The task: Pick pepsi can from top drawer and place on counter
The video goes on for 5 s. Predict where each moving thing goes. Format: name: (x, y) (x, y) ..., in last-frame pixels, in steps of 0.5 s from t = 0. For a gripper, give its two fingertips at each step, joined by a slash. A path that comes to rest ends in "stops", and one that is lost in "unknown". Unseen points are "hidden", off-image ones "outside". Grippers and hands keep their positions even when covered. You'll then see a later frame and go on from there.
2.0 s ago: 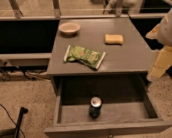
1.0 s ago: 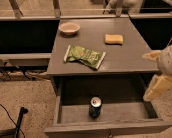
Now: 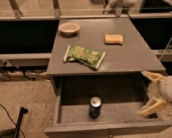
white gripper with yellow fingers: (142, 73)/(139, 113) (132, 77)/(127, 117) (121, 81)/(116, 120) (116, 82)/(110, 120) (110, 84)/(103, 121) (108, 85)/(100, 120) (107, 86)/(97, 120) (104, 86)/(94, 116) (102, 86)/(91, 116) (98, 91)/(90, 113) (95, 95)/(90, 109)

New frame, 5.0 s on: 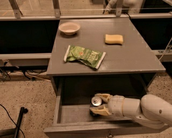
blue pepsi can: (96, 106) (100, 97) (103, 88) (118, 83) (128, 73) (128, 61) (125, 54) (121, 54) (120, 54) stops
white gripper with yellow fingers: (95, 95)/(90, 109) (99, 86)/(94, 100) (103, 77)/(98, 91) (117, 70)/(113, 85) (127, 59)/(125, 74) (127, 47)/(124, 61) (124, 42)/(120, 54) (120, 41)/(115, 52) (120, 41)/(114, 51) (121, 40)/(113, 53) (126, 37)/(111, 57)

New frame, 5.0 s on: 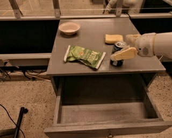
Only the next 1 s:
white gripper with yellow fingers: (126, 37)/(111, 57) (130, 34)/(114, 59) (136, 27)/(123, 61)

